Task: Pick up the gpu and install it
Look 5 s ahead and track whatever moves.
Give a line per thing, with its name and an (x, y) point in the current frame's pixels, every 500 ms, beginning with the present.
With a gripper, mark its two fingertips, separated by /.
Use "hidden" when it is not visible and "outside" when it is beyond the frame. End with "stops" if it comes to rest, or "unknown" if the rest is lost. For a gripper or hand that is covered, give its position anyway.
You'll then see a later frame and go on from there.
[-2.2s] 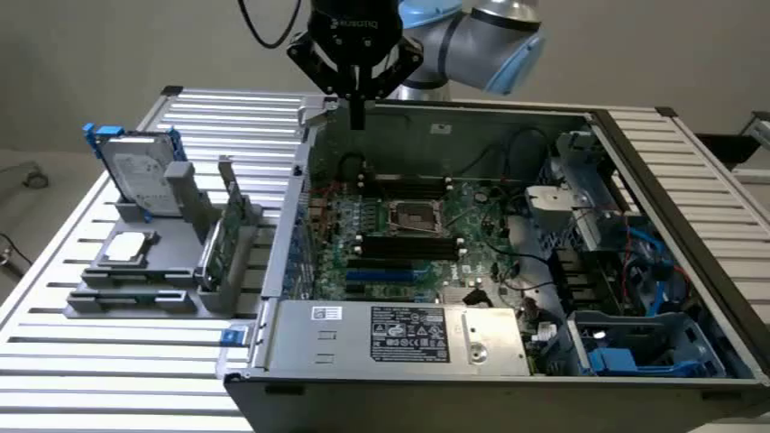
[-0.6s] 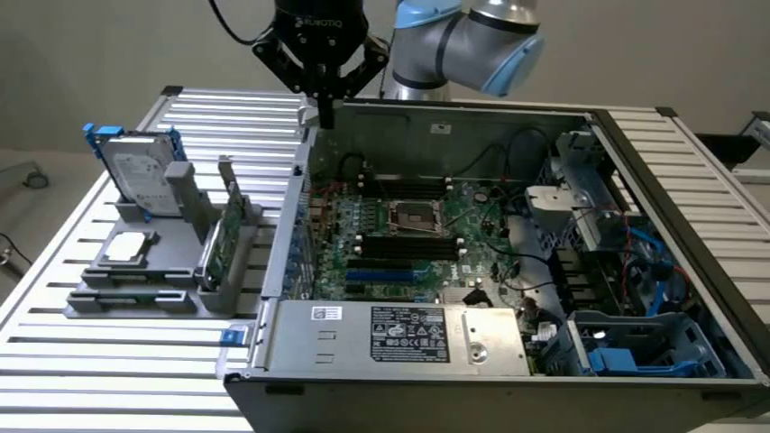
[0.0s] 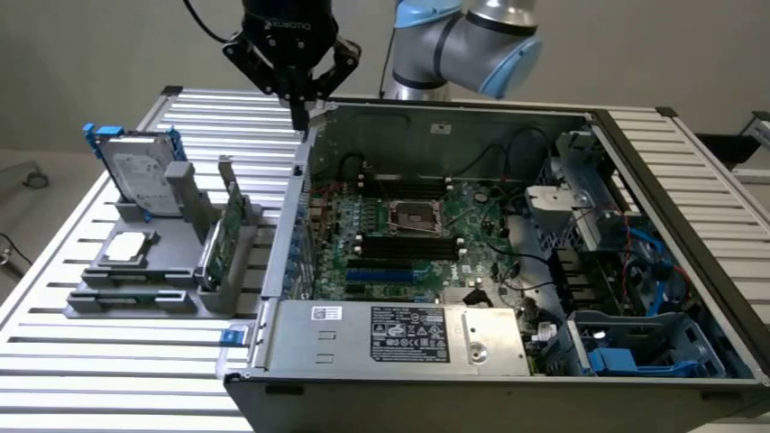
gripper: (302, 126)/(301, 126) (281, 129)/(280, 129) (261, 133)/(261, 133) (248, 137)/(248, 137) (244, 140)/(243, 140) (237, 142)/(236, 142) (226, 145)/(226, 145) (215, 148)/(215, 148) (206, 150)/(206, 150) (203, 152)/(202, 152) (201, 153)/(200, 153)

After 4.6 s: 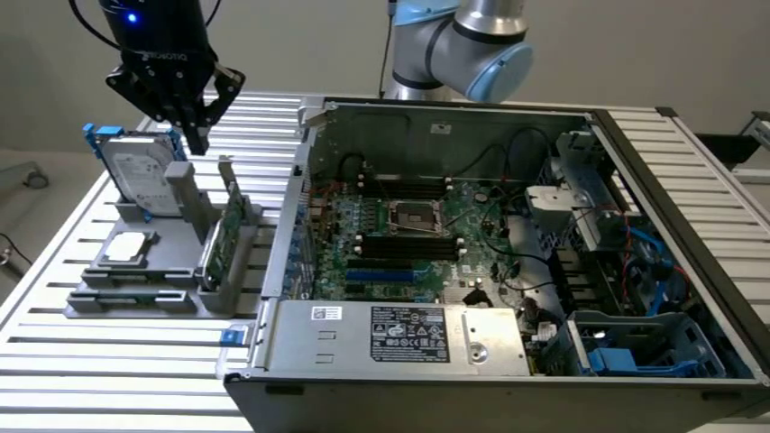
gripper: (202, 152)/(201, 152) (201, 153)/(200, 153) (201, 153)/(200, 153) (201, 153)/(200, 153) (209, 154)/(192, 153) (214, 156)/(185, 155) (215, 162)/(187, 161) (217, 169)/(189, 168) (218, 175)/(190, 174) (219, 181)/(191, 180) (219, 187)/(192, 186)

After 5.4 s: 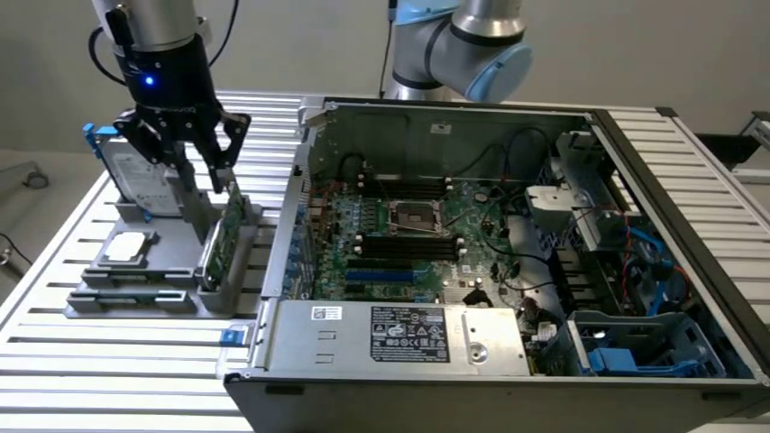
gripper: (220, 191)/(193, 190) (221, 195)/(194, 194) (220, 202)/(193, 201) (220, 210)/(193, 210) (222, 217)/(195, 217) (223, 223)/(197, 223) (225, 227)/(199, 227) (227, 232)/(201, 232) stops

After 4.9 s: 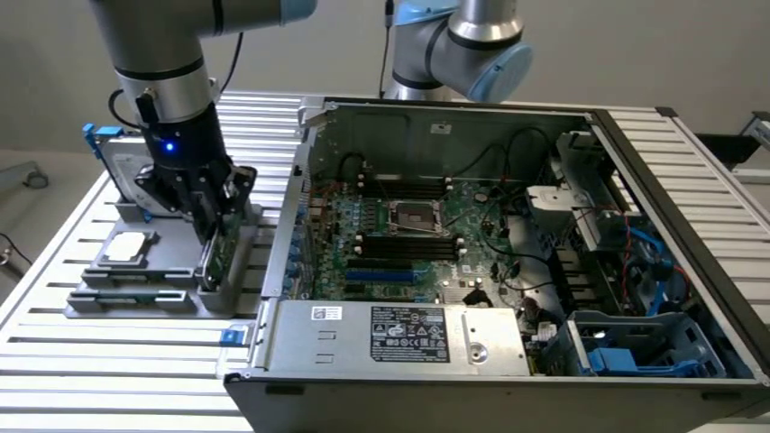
graphics card: (221, 237) (221, 237) (221, 237) (221, 237) (221, 237) (221, 236) (220, 235) (218, 232) (215, 223) (211, 215) (208, 203)
gripper: (227, 232)/(205, 232) (223, 233)/(210, 233) (223, 235)/(210, 235) (224, 236)/(210, 236) (225, 236)/(211, 236) (225, 236)/(212, 236) (225, 234)/(212, 234) (222, 227)/(209, 227) (219, 217)/(206, 217) (215, 204)/(201, 204) (212, 191)/(198, 191)

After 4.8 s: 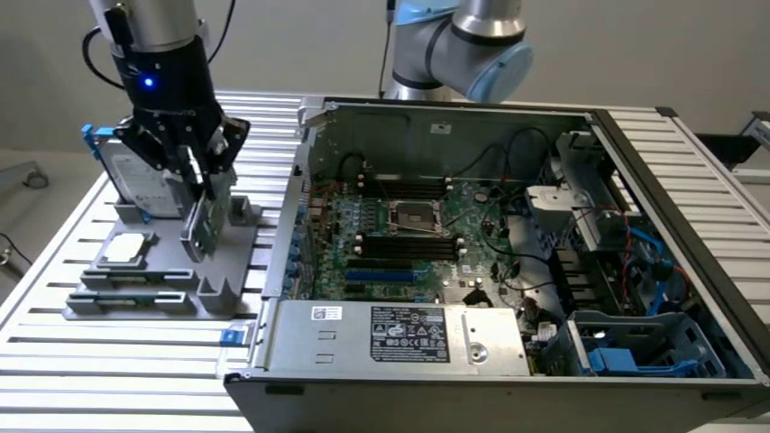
graphics card: (208, 208) (208, 195) (216, 182) (227, 170) (244, 159) (261, 148) (278, 137) (296, 130) (320, 135) (345, 140) (369, 146)
gripper: (213, 196)/(198, 196) (213, 182)/(198, 182) (218, 167)/(202, 167) (231, 151)/(215, 150) (247, 134)/(230, 133) (265, 115)/(248, 114) (283, 99)/(266, 99) (306, 100)/(288, 99) (330, 101)/(312, 101) (354, 106)/(336, 105) (377, 114)/(360, 114)

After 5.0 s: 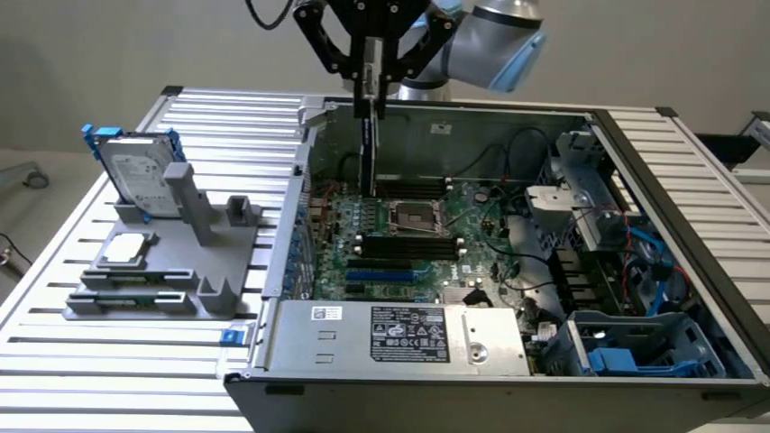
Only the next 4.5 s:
graphics card: (369, 146) (383, 150) (397, 154) (410, 159) (421, 162) (421, 162) (422, 163) (423, 164) (425, 168) (426, 170)
gripper: (377, 114)/(360, 114) (400, 123)/(383, 122) (421, 131)/(405, 130) (427, 134)/(411, 133) (427, 134)/(411, 133) (427, 134)/(411, 133) (427, 134)/(411, 134) (427, 136)/(412, 136) (427, 140)/(412, 141) (428, 144)/(413, 145)

